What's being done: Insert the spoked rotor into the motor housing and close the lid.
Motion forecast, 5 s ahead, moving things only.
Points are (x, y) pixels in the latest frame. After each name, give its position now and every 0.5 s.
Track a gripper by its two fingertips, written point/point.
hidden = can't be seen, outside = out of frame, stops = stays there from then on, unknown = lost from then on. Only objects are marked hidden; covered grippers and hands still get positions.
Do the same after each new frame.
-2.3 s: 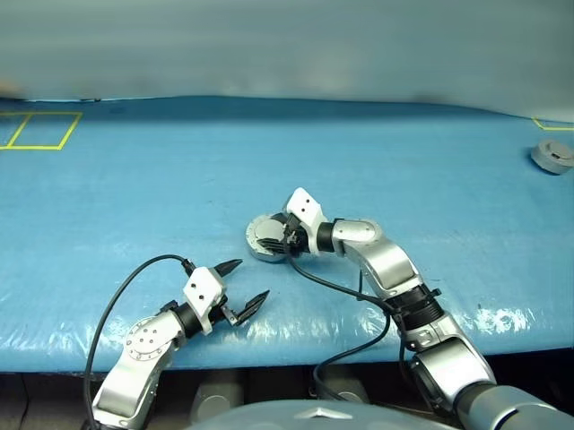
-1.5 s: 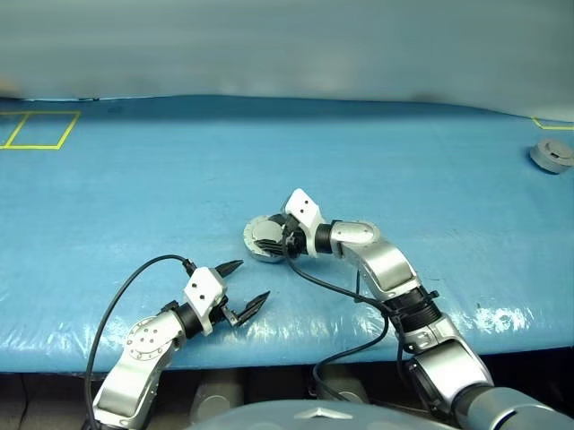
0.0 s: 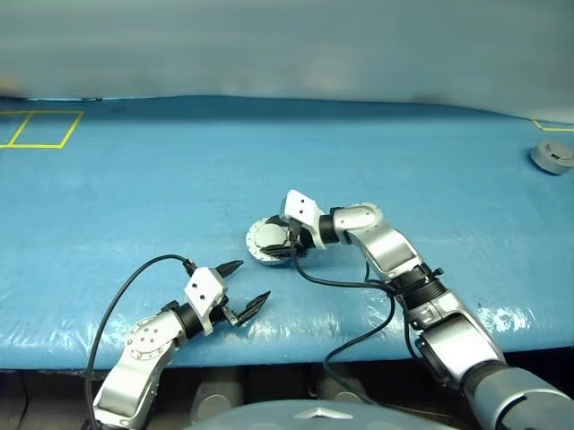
right gripper: (259, 250)/(265, 222) (261, 250)/(265, 222) (262, 250)/(264, 221) (264, 247)/(266, 216) (260, 238)/(274, 210) (251, 230)/(284, 211) (252, 231)/(287, 212) (253, 236)/(284, 219) stops

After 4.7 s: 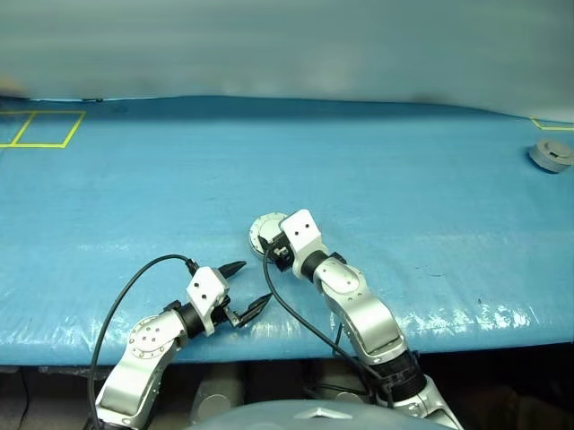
round silver lid: (272, 233) (270, 235) (270, 233) (269, 233) (268, 236) (268, 235) (267, 235) (265, 234) (263, 232) (262, 236) (260, 238)
right gripper: (257, 235)/(283, 221) (255, 238)/(281, 224) (255, 237)/(281, 222) (255, 238)/(279, 221) (253, 239)/(277, 223) (253, 240)/(276, 222) (252, 241)/(274, 221) (252, 240)/(272, 218) (250, 238)/(269, 216) (250, 243)/(269, 219) (248, 248)/(265, 221)

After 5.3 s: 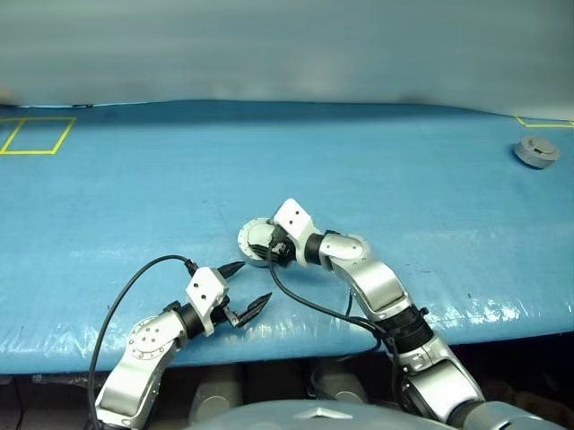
round silver lid: (261, 238) (259, 242) (257, 241) (255, 240) (253, 239) (249, 239) (243, 240) (241, 239) (239, 237) stops
gray motor housing: (261, 245) (260, 245) (258, 245) (256, 243) (254, 243) (251, 243) (247, 243) (244, 242) (241, 241) stops
right gripper: (248, 245)/(266, 221) (248, 250)/(264, 224) (246, 251)/(261, 223) (244, 250)/(257, 222) (242, 249)/(254, 221) (239, 249)/(249, 221) (234, 252)/(243, 222) (231, 250)/(241, 221) (227, 247)/(241, 219) stops

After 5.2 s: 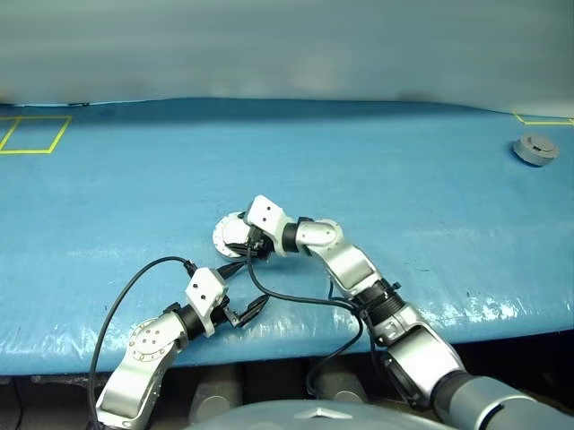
left gripper: (245, 262)/(271, 293) (245, 262)/(272, 292) (245, 262)/(272, 292) (245, 262)/(272, 292) (245, 262)/(272, 292) (245, 262)/(272, 291) (246, 261)/(273, 290) (246, 260)/(273, 290) (223, 265)/(244, 286) (186, 254)/(191, 256) (190, 230)/(193, 232)

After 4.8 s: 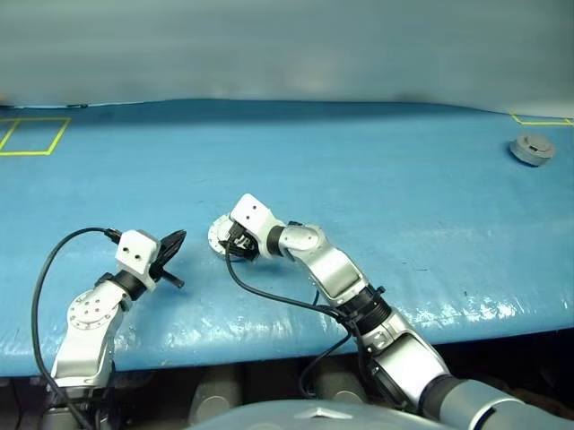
left gripper: (183, 230)/(187, 232) (201, 229)/(204, 231) (207, 228)/(209, 230) (207, 229)/(210, 232) (207, 230)/(210, 233) (206, 230)/(209, 234) (205, 230)/(208, 234) stops

